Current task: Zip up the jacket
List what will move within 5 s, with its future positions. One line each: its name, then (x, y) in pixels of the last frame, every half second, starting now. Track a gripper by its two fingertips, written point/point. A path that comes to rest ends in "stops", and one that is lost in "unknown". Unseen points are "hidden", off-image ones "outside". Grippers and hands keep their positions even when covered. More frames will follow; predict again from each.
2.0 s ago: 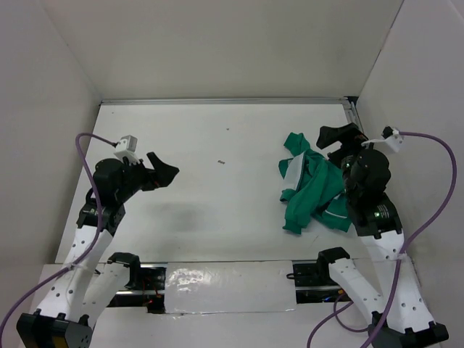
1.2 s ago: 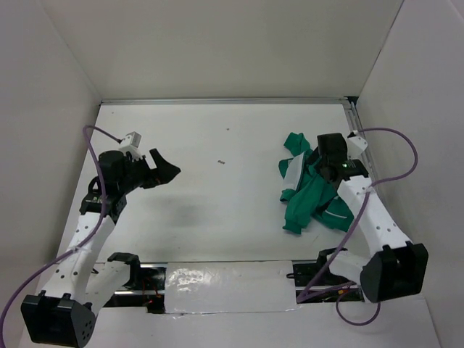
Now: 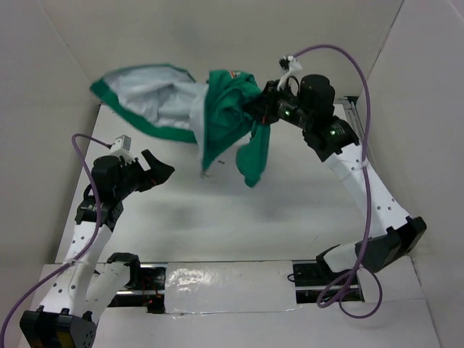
green jacket with orange G: (196, 112) (217, 178) (218, 179) (218, 179) (218, 179) (219, 164) (221, 147) (226, 133) (214, 196) (226, 195) (228, 189)
robot's left gripper: (154, 174)/(172, 167) (152, 181)/(170, 170) (174, 201)/(191, 191) (168, 162)/(186, 152) (170, 152)/(188, 147) (178, 157)/(192, 155) (188, 149)/(188, 149) (165, 114)/(165, 114) (133, 147)/(133, 147) (180, 139)/(197, 143) (190, 148)/(207, 150)
robot's right gripper: (244, 106)/(245, 106) (265, 154)/(286, 159) (252, 181)/(274, 183) (238, 142)/(260, 141) (227, 128)/(246, 123) (229, 138)/(247, 136) (245, 144)/(245, 144) (283, 90)/(283, 90) (301, 114)/(301, 114) (245, 129)/(267, 125) (270, 141)/(293, 146)

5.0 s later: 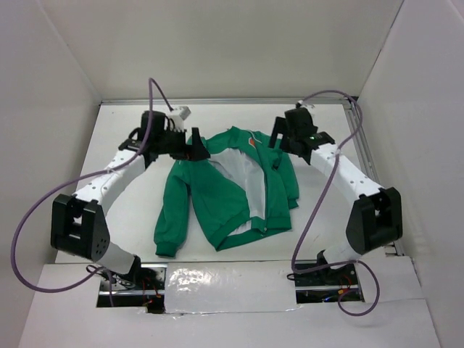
green jacket with orange G: (228, 189) (228, 189) (226, 179) (229, 170) (230, 169) (231, 170) (231, 174) (231, 179) stops
robot's left gripper: (192, 153)/(209, 155) (191, 209)/(207, 205) (171, 175)/(187, 166) (171, 151)/(188, 145) (181, 192)/(199, 189) (172, 197)/(189, 188) (170, 194)/(187, 184) (175, 199)/(192, 191) (199, 215)/(218, 214) (225, 224)/(246, 223) (231, 222)/(247, 222)
robot's right gripper: (273, 143)/(296, 149) (282, 170)/(299, 177) (300, 174)/(300, 174) (301, 152)/(322, 159) (227, 172)/(246, 170) (223, 174)/(225, 174) (196, 196)/(196, 196) (211, 226)/(231, 226) (234, 201)/(254, 203) (262, 200)/(281, 206) (265, 202)/(283, 209)

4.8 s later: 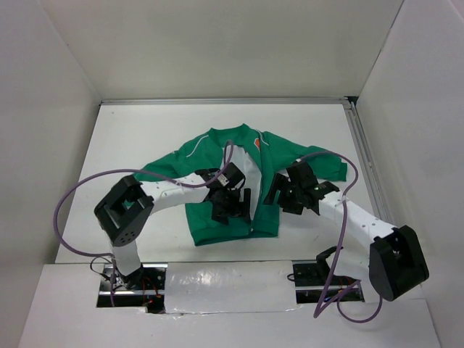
green jacket with orange G: (231, 180) (231, 180) (232, 180) (231, 180) (231, 181) (230, 181) (229, 180) (231, 175) (234, 167) (236, 162) (236, 162)
robot's left gripper: (228, 223)/(250, 222) (231, 224)/(247, 223) (236, 224)/(246, 225) (242, 225)/(242, 225) (235, 228)/(235, 228) (223, 226)/(223, 226) (220, 228)/(220, 228) (222, 224)/(222, 224) (227, 198)/(227, 198) (221, 203)/(221, 203) (221, 204)/(221, 204)
robot's right gripper: (264, 202)/(282, 209) (265, 200)/(282, 207) (264, 203)/(281, 210) (263, 206)/(281, 211) (249, 210)/(265, 212) (250, 202)/(268, 204) (237, 218)/(253, 222) (246, 210)/(246, 210) (297, 193)/(297, 193) (239, 210)/(263, 205) (253, 189)/(272, 194)

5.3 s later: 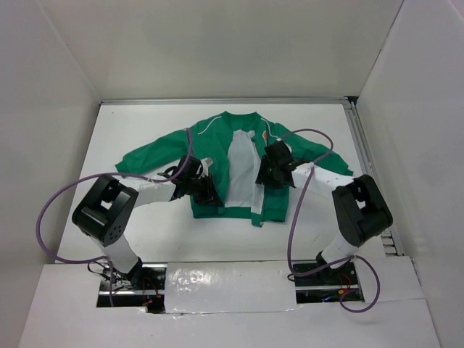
green jacket with orange G: (236, 162) (236, 162) (233, 170) (232, 172) stops
robot's left gripper: (221, 204)/(221, 204) (221, 204)/(221, 204) (215, 210)/(215, 210) (213, 211)/(213, 211) (213, 211)/(213, 211) (213, 211)/(213, 211) (213, 212)/(213, 212) (213, 213)/(213, 213) (213, 213)/(213, 213) (213, 213)/(213, 213) (214, 204)/(214, 204)
robot's right gripper: (256, 182)/(265, 185) (272, 181)/(272, 181) (215, 216)/(235, 209) (229, 224)/(249, 221) (206, 248)/(222, 238) (226, 232)/(246, 229) (235, 235)/(254, 235) (232, 237)/(253, 235) (232, 237)/(250, 235) (238, 235)/(238, 235) (230, 214)/(230, 214)

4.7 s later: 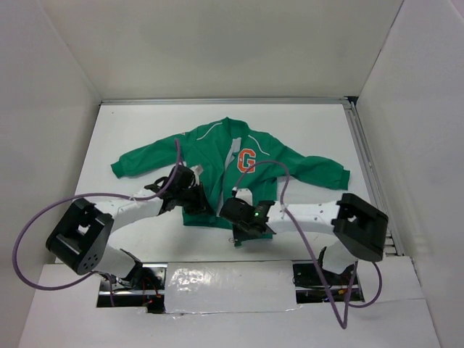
robot's left gripper: (213, 212)/(213, 212) (215, 202)/(215, 202) (214, 201)/(214, 201) (221, 202)/(221, 202) (223, 199)/(223, 199) (224, 196)/(224, 196) (220, 197)/(220, 197) (222, 197)/(222, 197) (223, 197)/(223, 197) (223, 201)/(223, 201) (222, 202)/(227, 203)
robot's right gripper: (238, 235)/(238, 235) (226, 206)/(226, 206) (234, 203)/(234, 203) (233, 202)/(233, 202) (231, 201)/(231, 201) (231, 202)/(231, 202) (233, 202)/(233, 202) (232, 202)/(232, 202) (230, 201)/(230, 201) (234, 198)/(234, 198) (233, 198)/(233, 198)

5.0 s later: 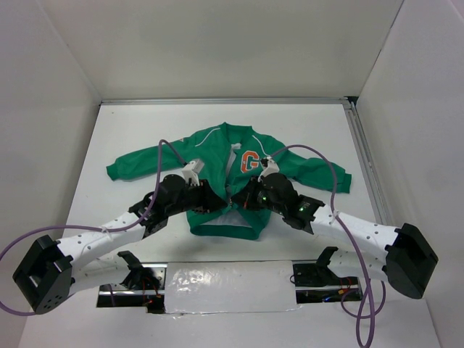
green jacket with orange G: (229, 175) (229, 175) (229, 175) (229, 175) (229, 176) (229, 180) (228, 185) (227, 186) (227, 189) stops
robot's left gripper: (222, 202)/(227, 203) (223, 205)/(229, 206) (228, 207)/(228, 207) (227, 211)/(227, 211) (225, 213)/(225, 213) (216, 231)/(216, 231) (212, 242)/(212, 242) (213, 236)/(213, 236) (207, 250)/(207, 250) stops
robot's right gripper: (233, 198)/(233, 198) (232, 198)/(232, 198) (232, 198)/(232, 198) (231, 198)/(231, 198) (231, 200)/(234, 200) (230, 201)/(246, 197) (213, 219)/(220, 214) (216, 226)/(221, 221) (215, 226)/(221, 221) (214, 239)/(220, 232) (214, 242)/(219, 233)

